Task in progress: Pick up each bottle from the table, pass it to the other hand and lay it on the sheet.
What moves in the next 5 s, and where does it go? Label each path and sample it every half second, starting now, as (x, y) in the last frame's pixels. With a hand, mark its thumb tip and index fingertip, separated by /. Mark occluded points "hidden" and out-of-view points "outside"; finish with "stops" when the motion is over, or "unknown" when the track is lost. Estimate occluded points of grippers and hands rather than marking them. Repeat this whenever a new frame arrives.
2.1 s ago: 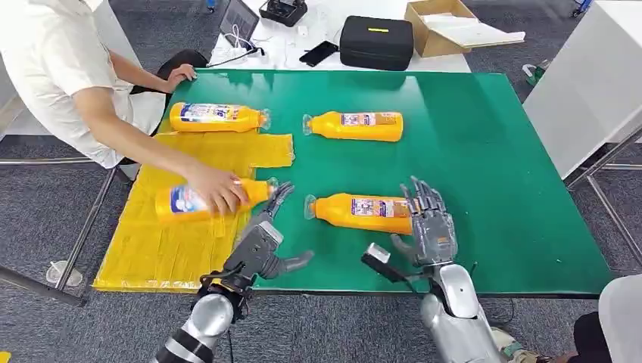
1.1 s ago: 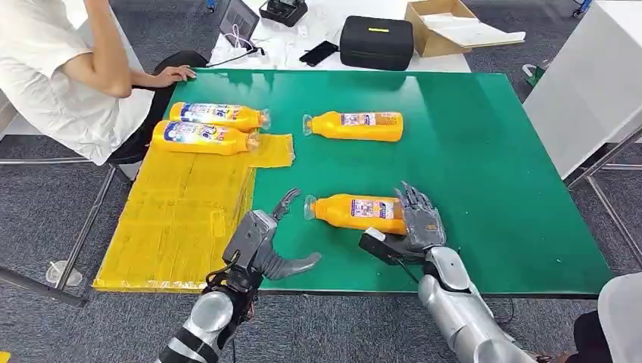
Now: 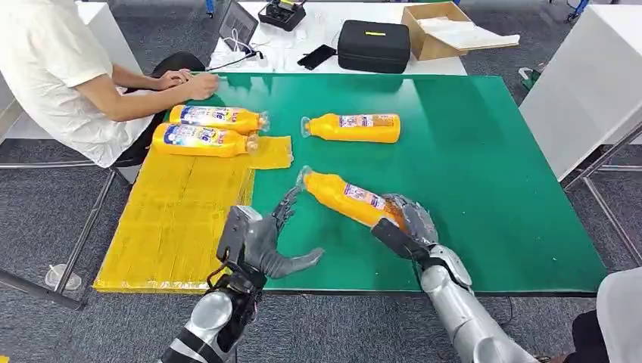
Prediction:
orange juice bottle: (355, 201) (356, 199) (356, 197) (331, 199) (301, 204) (288, 207) (281, 208) (275, 209) (266, 205) (225, 193) (211, 185)
left robot hand: (323, 251)/(300, 188) (315, 251)/(292, 202) (307, 251)/(283, 216) (307, 237)/(283, 208) (307, 224)/(283, 197) (300, 216)/(280, 192) (289, 209)/(276, 185) (281, 202)/(272, 179) (278, 195)/(259, 175) (249, 191)/(216, 166) (230, 197)/(226, 157)
right robot hand: (378, 228)/(385, 197) (377, 231)/(387, 198) (376, 233)/(389, 200) (353, 236)/(366, 199) (329, 242)/(338, 199) (317, 246)/(325, 202) (309, 249)/(317, 206) (302, 254)/(313, 206) (309, 258)/(327, 195) (335, 244)/(366, 188) (352, 227)/(391, 175)
seated person's right hand: (212, 76)/(220, 80) (212, 75)/(221, 79) (213, 75)/(221, 79) (214, 73)/(222, 77) (214, 72)/(222, 76) (214, 71)/(222, 76) (214, 71)/(222, 76) (214, 71)/(222, 76) (214, 65)/(222, 69) (221, 38)/(229, 41) (243, 43)/(251, 49)

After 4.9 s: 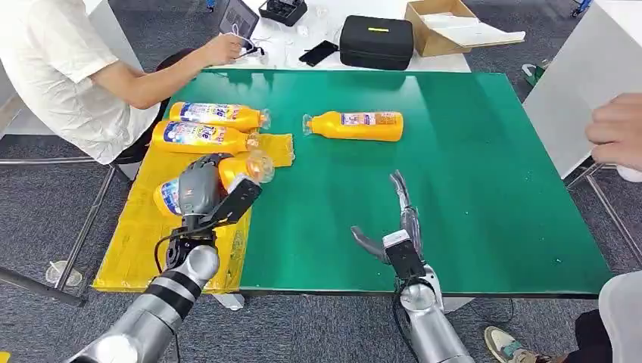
orange juice bottle: (211, 183) (212, 197) (214, 211) (215, 214) (215, 215) (215, 216) (215, 216) (215, 216) (197, 178) (192, 163) (192, 161)
orange juice bottle: (355, 125) (355, 125) (355, 125) (362, 153) (372, 187) (378, 211) stops
left robot hand: (229, 195)/(225, 154) (236, 205)/(233, 168) (242, 216)/(242, 182) (250, 215)/(250, 180) (259, 211)/(258, 173) (267, 209)/(265, 169) (305, 249)/(297, 190) (322, 259)/(303, 191) (322, 251)/(295, 180) (318, 240)/(288, 168) (321, 243)/(295, 170)
right robot hand: (352, 228)/(391, 175) (350, 224)/(389, 172) (348, 221)/(388, 168) (348, 222)/(388, 169) (349, 224)/(389, 170) (352, 228)/(391, 173) (372, 233)/(390, 181) (392, 242)/(402, 191) (399, 244)/(407, 193) (395, 240)/(402, 190) (392, 237)/(399, 190)
seated person's right hand: (236, 37)/(244, 42) (270, 69)/(278, 77) (305, 101)/(311, 111) (317, 134)/(325, 144) (323, 167)/(333, 177) (327, 188)/(337, 201) (331, 173)/(344, 186) (241, 189)/(243, 212) (200, 158)/(192, 187) (188, 80)/(192, 97) (203, 72)/(210, 79)
second person's hand: (608, 153)/(594, 158) (596, 162)/(584, 169) (584, 171)/(574, 179) outside outside outside outside outside outside outside outside

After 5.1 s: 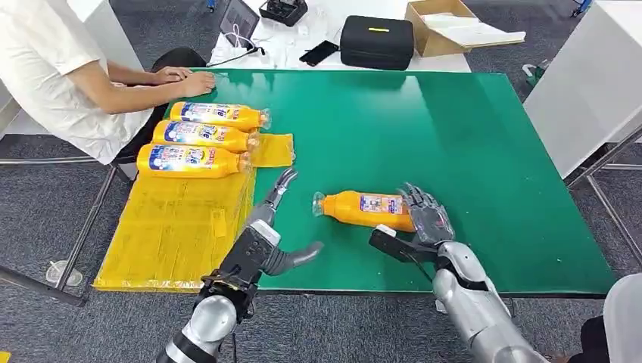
orange juice bottle: (373, 210) (373, 209) (374, 204) (374, 203) (373, 202) (362, 202) (352, 203) (336, 207) (320, 211) (307, 215) (305, 216)
left robot hand: (322, 245)/(297, 171) (325, 249)/(302, 175) (325, 247)/(301, 175) (325, 246)/(299, 174) (323, 244)/(293, 194) (311, 252)/(289, 222) (307, 237)/(283, 207) (303, 235)/(280, 207) (299, 232)/(276, 207) (294, 230)/(272, 206) (286, 226)/(265, 201)
right robot hand: (391, 237)/(399, 190) (393, 235)/(403, 188) (394, 231)/(402, 192) (394, 231)/(401, 194) (393, 235)/(403, 197) (383, 236)/(394, 199) (374, 237)/(384, 200) (361, 240)/(369, 201) (348, 244)/(354, 203) (336, 247)/(341, 205) (333, 251)/(336, 208)

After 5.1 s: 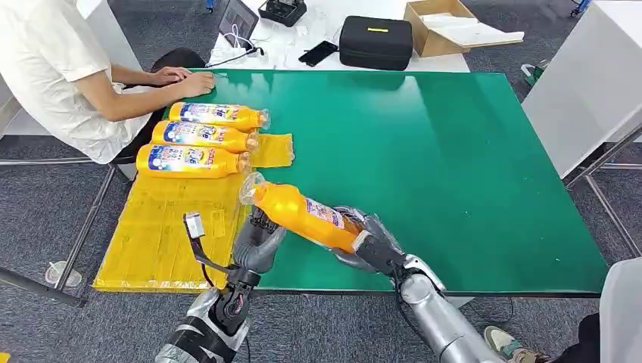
orange juice bottle: (305, 217) (296, 218) (283, 218) (275, 220) (272, 220) (261, 223) (246, 225) (234, 222) (218, 215) (201, 208) (192, 204)
left robot hand: (285, 226)/(264, 200) (293, 230)/(274, 198) (303, 233)/(285, 192) (295, 225)/(281, 188) (287, 219)/(282, 196) (277, 221)/(267, 196) (263, 224)/(251, 197) (253, 223)/(243, 194) (237, 221)/(230, 188) (221, 220)/(216, 181) (212, 219)/(209, 178)
right robot hand: (332, 252)/(335, 209) (326, 254)/(329, 209) (315, 255)/(319, 210) (305, 260)/(312, 215) (302, 265)/(308, 217) (299, 275)/(306, 213) (301, 274)/(313, 211) (310, 266)/(328, 206) (327, 253)/(354, 199) (345, 241)/(379, 191) (355, 234)/(394, 187)
seated person's left hand: (176, 80)/(188, 77) (176, 80)/(188, 77) (169, 65)/(181, 62) (143, 5)/(156, 1) outside outside (143, 27)/(155, 25) (174, 67)/(186, 65) (174, 73)/(186, 70) (173, 79)/(186, 75) (173, 82)/(186, 78)

